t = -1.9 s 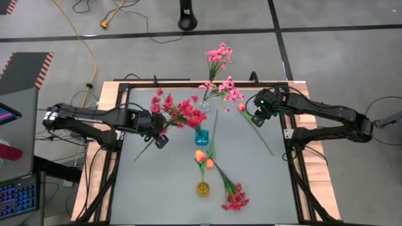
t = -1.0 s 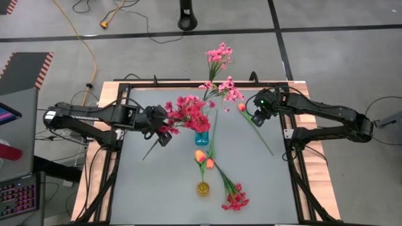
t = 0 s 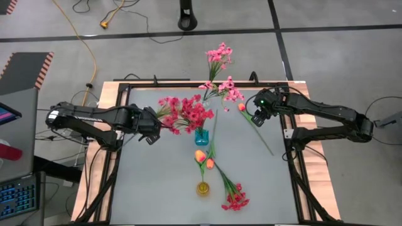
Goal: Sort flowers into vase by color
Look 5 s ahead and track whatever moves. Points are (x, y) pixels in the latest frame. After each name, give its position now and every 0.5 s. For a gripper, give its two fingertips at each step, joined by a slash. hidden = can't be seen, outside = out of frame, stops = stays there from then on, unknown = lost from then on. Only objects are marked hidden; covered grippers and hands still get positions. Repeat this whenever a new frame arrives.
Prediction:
pink flower bunch: (162, 116) (165, 103) (168, 91) (179, 68) (194, 52) (201, 56) (207, 63) (205, 65) (198, 70) (193, 72) (191, 72)
robot's left gripper: (149, 123)/(149, 123) (154, 112)/(154, 112) (154, 101)/(154, 101) (168, 79)/(168, 79) (191, 66)/(191, 66) (200, 69)/(200, 69) (204, 74)/(204, 74) (203, 78)/(203, 78) (199, 81)/(201, 86) (192, 81)/(194, 87) (182, 83)/(184, 90)

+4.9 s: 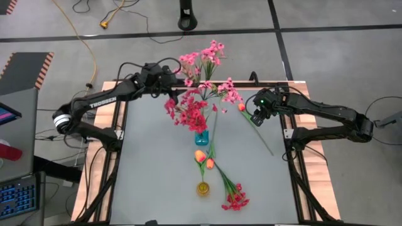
orange tulip: (254, 126) (254, 126) (254, 126) (254, 126) (254, 126) (253, 126) (250, 129) (238, 138) (230, 147) (228, 148) (232, 150)
robot's left gripper: (184, 83)/(186, 90) (174, 83)/(176, 90) (165, 100)/(167, 106) (173, 121)/(175, 127) (177, 127)/(178, 133) (177, 127)/(178, 133) (180, 126)/(181, 133) (179, 137)/(179, 143) (176, 142)/(176, 149) (179, 149)/(176, 157) (179, 149)/(176, 157)
robot's right gripper: (255, 112)/(260, 107) (255, 112)/(260, 107) (256, 119)/(262, 114) (251, 125)/(256, 121) (248, 125)/(254, 120) (250, 125)/(254, 122) (249, 127)/(249, 127) (239, 140)/(239, 139) (231, 151)/(231, 151) (229, 154)/(229, 153) (233, 153)/(233, 152)

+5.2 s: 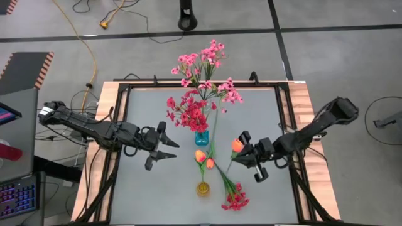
orange tulip: (235, 153) (227, 173) (221, 175) (216, 177) (211, 178) (209, 179) (207, 179) (205, 175) (207, 179) (211, 177) (217, 176)
robot's right gripper: (232, 159)/(232, 158) (223, 178)/(222, 177) (218, 177)/(218, 176) (210, 183)/(209, 181) (208, 183)/(208, 182) (208, 183)/(207, 182) (206, 182)/(205, 180) (206, 181)/(204, 178) (207, 184)/(203, 175) (206, 185)/(202, 176) (216, 180)/(213, 172)

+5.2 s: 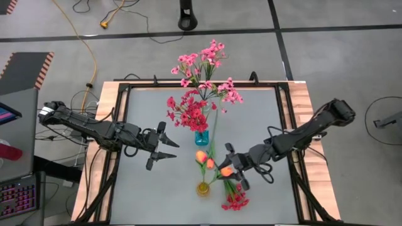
orange tulip: (212, 146) (212, 146) (212, 146) (212, 146) (212, 146) (212, 146) (203, 161) (205, 160) (219, 154) (219, 157) (219, 160)
red flower bunch: (232, 192) (232, 192) (232, 192) (232, 192) (232, 193) (231, 193) (236, 190) (238, 188) (256, 175) (250, 160) (244, 144)
robot's right gripper: (219, 179)/(216, 170) (224, 176)/(222, 168) (225, 181)/(226, 175) (225, 182)/(226, 177) (225, 183)/(227, 178) (225, 184)/(227, 179) (226, 182)/(226, 181) (229, 180)/(229, 180) (247, 169)/(247, 169) (247, 161)/(247, 160) (240, 145)/(239, 145)

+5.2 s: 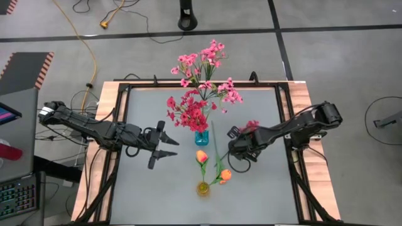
orange tulip: (219, 161) (219, 161) (219, 161) (219, 161) (219, 161) (219, 161) (219, 161) (219, 161) (219, 161) (219, 161) (235, 170)
robot's right gripper: (239, 142)/(238, 141) (240, 140)/(236, 136) (236, 141)/(235, 135) (232, 152)/(237, 148) (228, 156)/(234, 154) (233, 144)/(239, 146) (236, 142)/(242, 144) (234, 141)/(239, 143) (234, 139)/(239, 141) (236, 143)/(240, 144) (240, 143)/(240, 143)

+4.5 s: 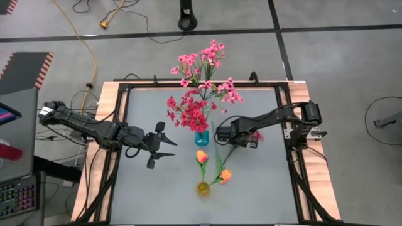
orange tulip: (219, 161) (235, 170) (242, 165) (237, 167) stops
red flower bunch: (246, 139) (243, 134) (252, 123) (255, 113) (253, 114) (250, 115) (242, 119) (224, 117) (216, 123) (238, 121) (229, 113)
robot's right gripper: (236, 143)/(240, 144) (240, 143)/(240, 143) (249, 134)/(250, 134) (251, 123)/(251, 123) (250, 117)/(251, 117) (240, 122)/(241, 122) (232, 130)/(233, 130) (222, 125)/(222, 125) (211, 130)/(211, 129) (226, 127)/(226, 126) (218, 121)/(218, 120)

